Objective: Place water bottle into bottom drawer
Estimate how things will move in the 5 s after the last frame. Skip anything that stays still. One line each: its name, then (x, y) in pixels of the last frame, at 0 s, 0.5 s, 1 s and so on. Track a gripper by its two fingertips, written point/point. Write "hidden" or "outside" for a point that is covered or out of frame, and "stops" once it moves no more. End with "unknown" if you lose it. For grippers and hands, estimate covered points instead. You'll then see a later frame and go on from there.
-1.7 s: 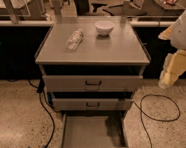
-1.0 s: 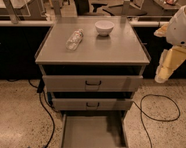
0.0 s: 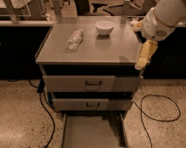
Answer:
robot gripper with yellow fingers: (133, 28)/(138, 68) (108, 28)/(117, 63) (98, 27)/(109, 61) (94, 27)/(105, 60) (82, 28)/(96, 57) (71, 27)/(87, 55) (61, 26)/(79, 53) (54, 25)/(75, 52) (56, 25)/(77, 52) (61, 24)/(82, 50) (67, 23)/(90, 49)

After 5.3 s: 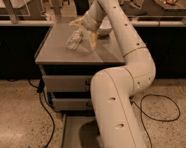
clear plastic water bottle: (75, 40) (75, 40) (75, 40) (75, 40) (75, 40) (74, 39) (71, 38) (74, 37) (81, 36) (86, 38) (88, 40)
robot gripper with yellow fingers: (70, 24)/(93, 49) (67, 27)/(90, 51) (64, 26)/(86, 50) (59, 26)/(85, 51) (51, 30)/(80, 52) (52, 32)/(77, 52) (56, 36)/(71, 50) (58, 40)/(66, 47) (62, 43)/(63, 45) stops

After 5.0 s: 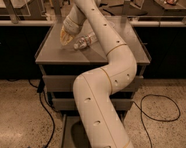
clear plastic water bottle: (88, 40) (92, 43) (95, 44) (92, 42) stops
robot gripper with yellow fingers: (62, 43)/(63, 45) (59, 39)/(67, 47) (50, 29)/(78, 52) (49, 29)/(78, 52) (48, 27)/(76, 50) (45, 19)/(77, 42) (48, 11)/(82, 35) (58, 8)/(90, 33) (67, 10)/(97, 36) (74, 14)/(102, 40) (74, 25)/(100, 48)

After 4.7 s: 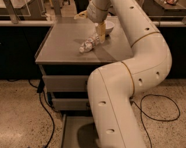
clear plastic water bottle: (91, 42) (91, 42) (91, 42) (91, 42) (90, 41) (90, 41) (89, 41) (86, 37) (80, 25) (74, 13) (77, 5)
robot gripper with yellow fingers: (75, 18)/(102, 42) (73, 28)/(99, 51) (74, 34)/(96, 53) (76, 38)/(92, 52) (79, 41)/(88, 50) (79, 41)/(87, 49) (78, 40)/(87, 49) (76, 37)/(84, 46) (67, 26)/(77, 35) (59, 14)/(71, 25) (61, 5)/(75, 17)

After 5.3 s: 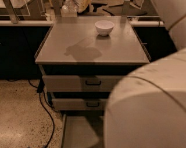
clear plastic water bottle: (81, 1) (89, 8) (100, 31) (99, 44) (98, 56) (97, 65) (97, 66) (98, 77) (96, 85) (96, 90) (96, 103)
robot gripper with yellow fingers: (66, 0)/(80, 12) (78, 8)/(94, 16) (86, 31)/(101, 46) (85, 45)/(99, 57) (85, 58)/(97, 69) (84, 68)/(95, 77) (84, 69)/(95, 79) (86, 79)/(97, 89) (87, 88)/(97, 98) (87, 93)/(96, 103) (87, 108)/(96, 118)

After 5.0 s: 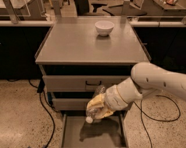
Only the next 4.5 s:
clear plastic water bottle: (96, 103) (101, 126) (102, 135) (102, 137) (99, 137) (93, 140) (89, 140) (89, 137) (90, 134) (93, 129)
robot gripper with yellow fingers: (87, 108)/(96, 118) (92, 132)/(101, 140) (94, 140)/(102, 147) (94, 142)/(101, 147) (93, 140)/(99, 147) (87, 143)/(93, 147) (83, 143)/(89, 147) (82, 139)/(88, 147) (83, 135)/(88, 142) (86, 130)/(91, 136)

